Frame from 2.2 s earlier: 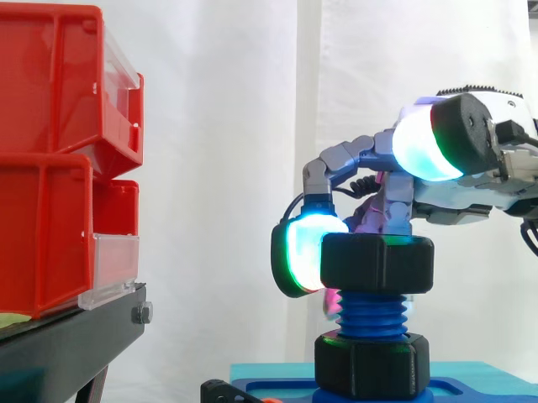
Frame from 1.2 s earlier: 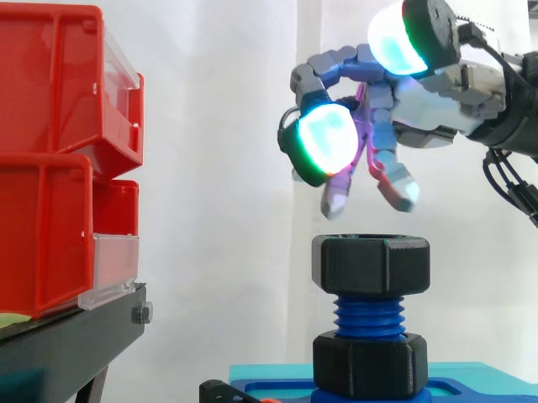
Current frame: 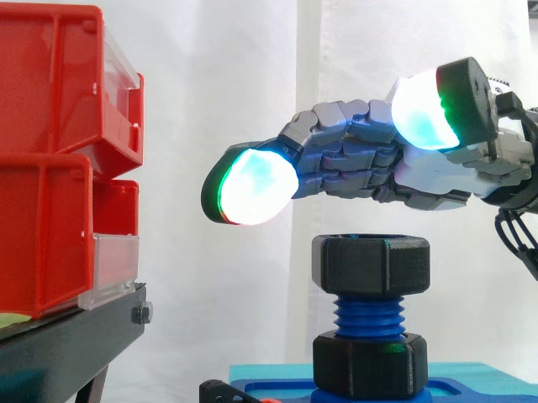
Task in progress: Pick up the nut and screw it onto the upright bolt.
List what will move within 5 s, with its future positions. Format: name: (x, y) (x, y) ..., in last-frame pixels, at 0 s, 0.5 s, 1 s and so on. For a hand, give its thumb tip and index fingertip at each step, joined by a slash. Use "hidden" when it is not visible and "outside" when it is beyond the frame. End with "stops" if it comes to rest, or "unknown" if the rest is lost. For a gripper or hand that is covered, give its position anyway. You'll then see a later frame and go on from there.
robot hand with glowing fingertips: (401, 115)/(253, 204) (405, 134)/(263, 230) (406, 146)/(284, 250) (406, 166)/(322, 265) (399, 151)/(336, 244) (390, 110)/(331, 199) (389, 123)/(301, 210) (393, 164)/(258, 247) (407, 166)/(282, 263) (404, 156)/(293, 251) (402, 145)/(304, 240)

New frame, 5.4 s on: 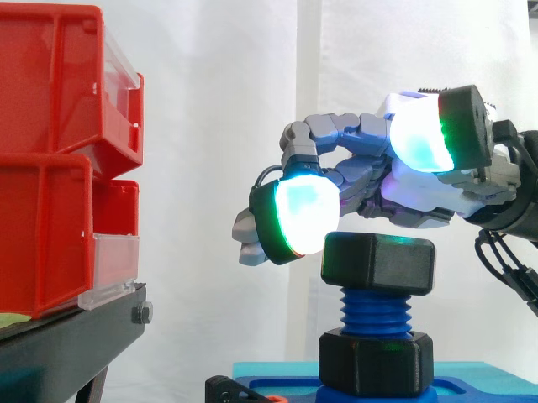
robot hand with glowing fingertips: (400, 137)/(313, 231) (393, 156)/(318, 244) (390, 165)/(335, 254) (390, 126)/(306, 219) (391, 64)/(244, 161) (406, 97)/(241, 204) (413, 107)/(257, 231) (415, 120)/(268, 242) (416, 135)/(279, 249) (414, 144)/(291, 254) (410, 157)/(308, 262)

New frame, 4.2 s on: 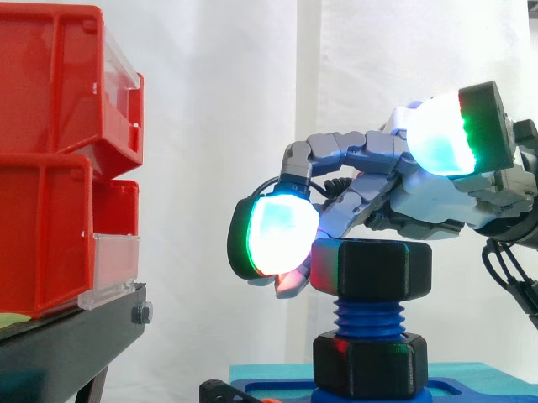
robot hand with glowing fingertips: (416, 140)/(283, 252) (412, 147)/(297, 256) (409, 164)/(315, 265) (411, 141)/(330, 245) (412, 118)/(344, 225) (416, 109)/(334, 217) (423, 121)/(288, 228) (428, 146)/(252, 236) (432, 196)/(243, 246) (435, 218)/(255, 259) (440, 212)/(273, 273)

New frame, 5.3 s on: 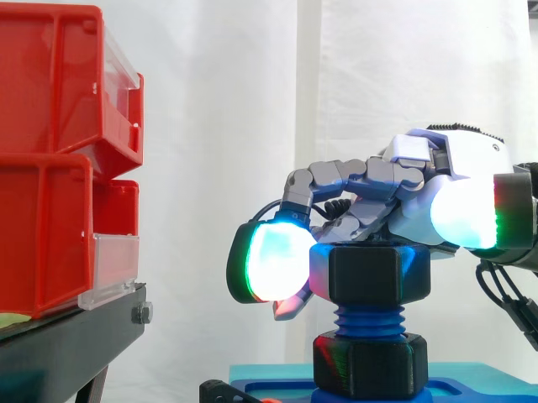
robot hand with glowing fingertips: (440, 212)/(282, 278) (439, 209)/(291, 282) (432, 201)/(306, 279) (430, 204)/(340, 284) (420, 166)/(349, 249) (416, 137)/(291, 214) (430, 139)/(245, 197) (436, 146)/(244, 222) (444, 156)/(256, 243) (444, 162)/(270, 252) (445, 167)/(284, 262)

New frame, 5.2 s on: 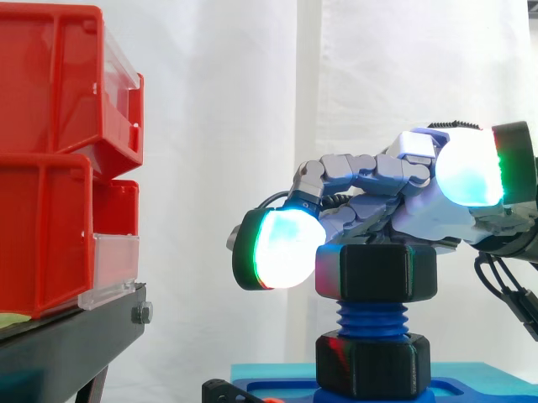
robot hand with glowing fingertips: (445, 169)/(290, 265) (441, 175)/(320, 270) (437, 182)/(350, 275) (429, 162)/(343, 254) (422, 123)/(286, 208) (438, 152)/(248, 221) (437, 164)/(247, 233) (434, 170)/(262, 248) (435, 170)/(276, 257) (436, 173)/(289, 262) (431, 183)/(321, 270)

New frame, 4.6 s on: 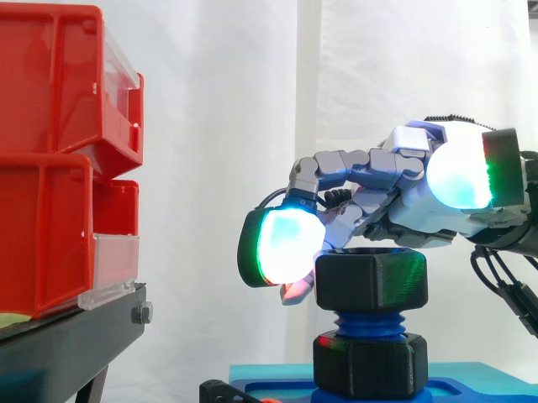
robot hand with glowing fingertips: (436, 174)/(292, 263) (430, 186)/(328, 271) (428, 175)/(368, 275) (421, 119)/(344, 222) (426, 103)/(290, 196) (451, 142)/(273, 233) (454, 145)/(275, 236) (454, 153)/(279, 242) (461, 169)/(288, 256) (459, 170)/(300, 259) (453, 169)/(329, 266)

